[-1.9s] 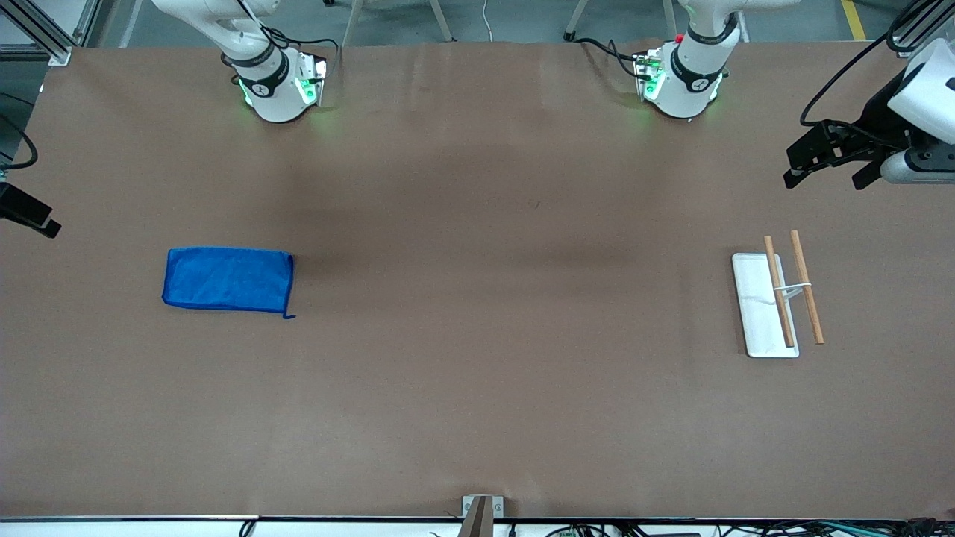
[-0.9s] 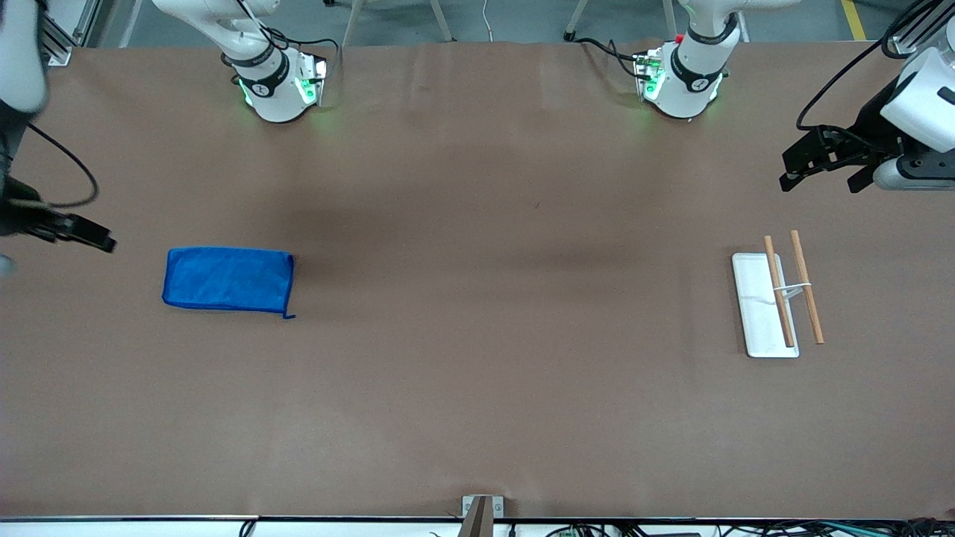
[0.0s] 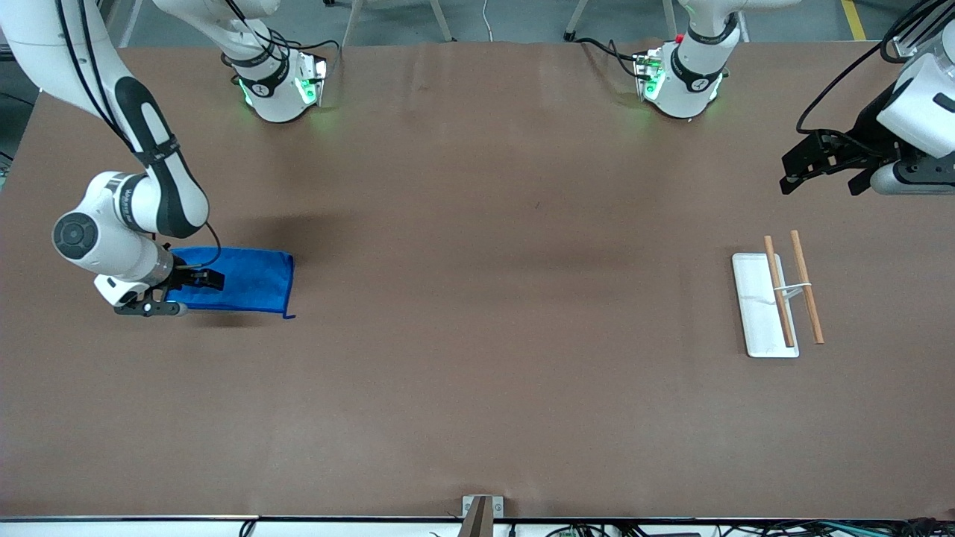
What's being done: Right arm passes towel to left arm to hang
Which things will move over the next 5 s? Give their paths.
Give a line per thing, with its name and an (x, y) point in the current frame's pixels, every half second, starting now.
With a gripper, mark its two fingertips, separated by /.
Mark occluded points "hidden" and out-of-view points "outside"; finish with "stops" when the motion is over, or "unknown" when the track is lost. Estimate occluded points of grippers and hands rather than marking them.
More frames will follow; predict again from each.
blue towel: (228, 279) (228, 279) (228, 279) (233, 279) (210, 285) (320, 268) (441, 245) (560, 200) (601, 161) (614, 161) (623, 159)
robot's left gripper: (785, 189)/(847, 190) (784, 191)/(846, 192) (780, 191)/(842, 192) (780, 192)/(841, 193) (779, 192)/(841, 193) (779, 192)/(841, 194) (764, 189)/(822, 193) (741, 187)/(792, 200) (717, 173)/(760, 195) (679, 151)/(695, 178) (661, 156)/(659, 177)
robot's right gripper: (179, 285)/(217, 285) (186, 283)/(223, 282) (200, 282)/(216, 282) (209, 281)/(210, 281) (190, 274)/(191, 274) (293, 257)/(294, 257) (450, 236)/(450, 236) (555, 185)/(555, 185) (595, 144)/(596, 144) (622, 147)/(622, 147) (628, 147)/(628, 147)

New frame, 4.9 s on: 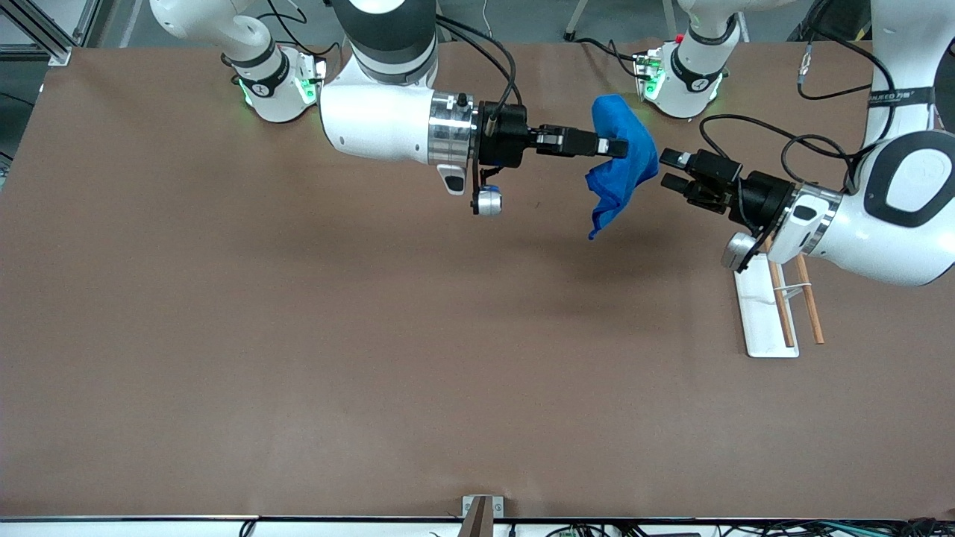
blue towel: (622, 160) (624, 158) (626, 161) (628, 164) (626, 179) (666, 210) (717, 234) (737, 258) (764, 285) (796, 302) (804, 298)
robot's left gripper: (662, 154)/(663, 176) (656, 147)/(649, 167) (651, 151)/(646, 161) (660, 162)/(660, 162) (664, 172)/(664, 172) (685, 184)/(685, 185) (738, 211)/(739, 211) (786, 238)/(787, 239) (801, 266)/(802, 266) (845, 280)/(846, 280) (865, 266)/(866, 266)
robot's right gripper: (627, 148)/(628, 148) (629, 146)/(630, 146) (630, 146)/(630, 146) (630, 146)/(630, 146) (615, 166)/(618, 166) (523, 235)/(547, 232) (345, 270)/(391, 270) (155, 291)/(206, 299) (6, 222)/(65, 229) (1, 195)/(60, 203) (3, 196)/(63, 203)

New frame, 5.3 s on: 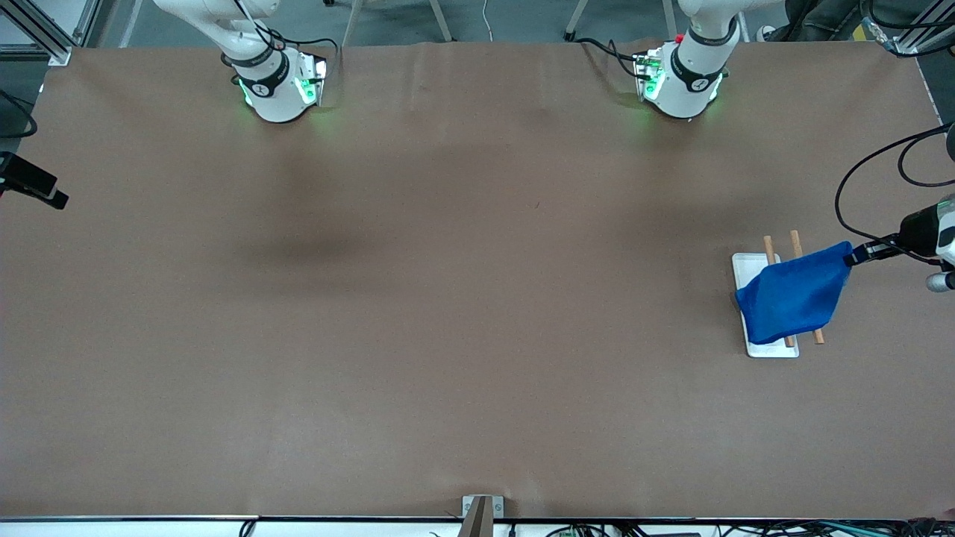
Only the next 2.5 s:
robot's left gripper: (846, 262)/(852, 261) (856, 275)/(889, 267) (845, 263)/(900, 264) (818, 175)/(880, 181) (816, 178)/(882, 180) (801, 180)/(865, 182)
robot's right gripper: (3, 196)/(63, 203) (7, 196)/(68, 204) outside/(49, 202) outside/(38, 201) stops

